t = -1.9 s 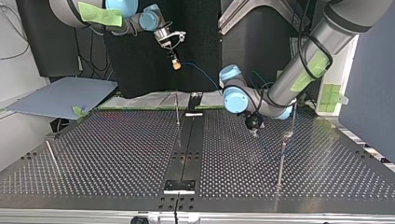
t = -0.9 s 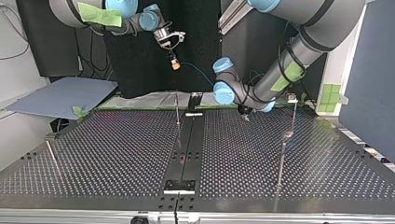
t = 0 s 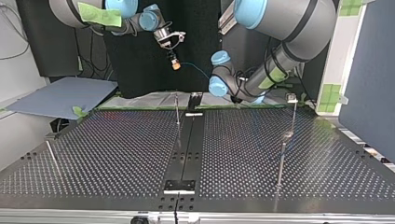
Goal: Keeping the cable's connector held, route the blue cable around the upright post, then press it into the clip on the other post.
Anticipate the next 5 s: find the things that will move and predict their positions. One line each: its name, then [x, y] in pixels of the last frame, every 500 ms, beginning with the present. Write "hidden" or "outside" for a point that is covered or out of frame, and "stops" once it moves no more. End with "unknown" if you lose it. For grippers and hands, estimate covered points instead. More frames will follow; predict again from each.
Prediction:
robot's left gripper: [240, 103] [230, 102] [224, 98] [216, 87] [207, 84] [198, 79] [199, 79] [200, 82] [200, 83] [201, 84] [197, 88]
robot's right gripper: [176, 65] [177, 65] [177, 65] [177, 65] [173, 67] [174, 67] [174, 67] [174, 67] [173, 67] [171, 69] [168, 74]

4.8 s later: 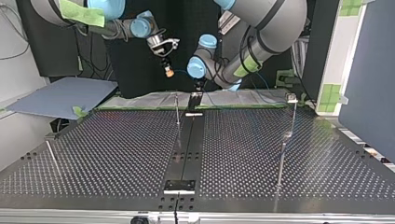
robot's left gripper: [197, 88] [195, 88] [193, 89] [192, 93] [190, 97] [190, 97] [189, 96] [188, 93] [183, 99] [184, 99] [186, 102]
robot's right gripper: [170, 72] [164, 76] [159, 82] [151, 85] [145, 90] [143, 90] [144, 91] [143, 91] [143, 93] stops

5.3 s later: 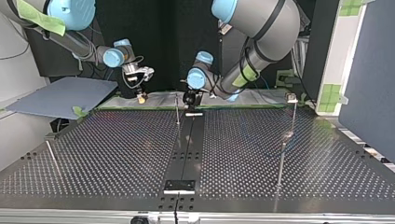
robot's left gripper: [185, 106] [187, 112] [193, 116] [193, 116] [192, 115] [196, 111] [188, 104] [181, 95] [177, 92] stops
robot's right gripper: [143, 99] [141, 105] [137, 109] stops

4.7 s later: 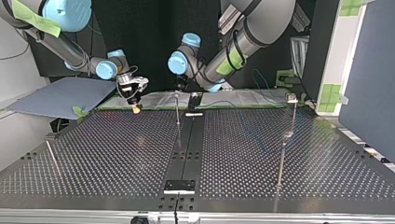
robot's left gripper: [178, 92] [177, 92] [180, 90] [189, 81] [195, 74] [202, 67] [212, 55] [215, 53] stops

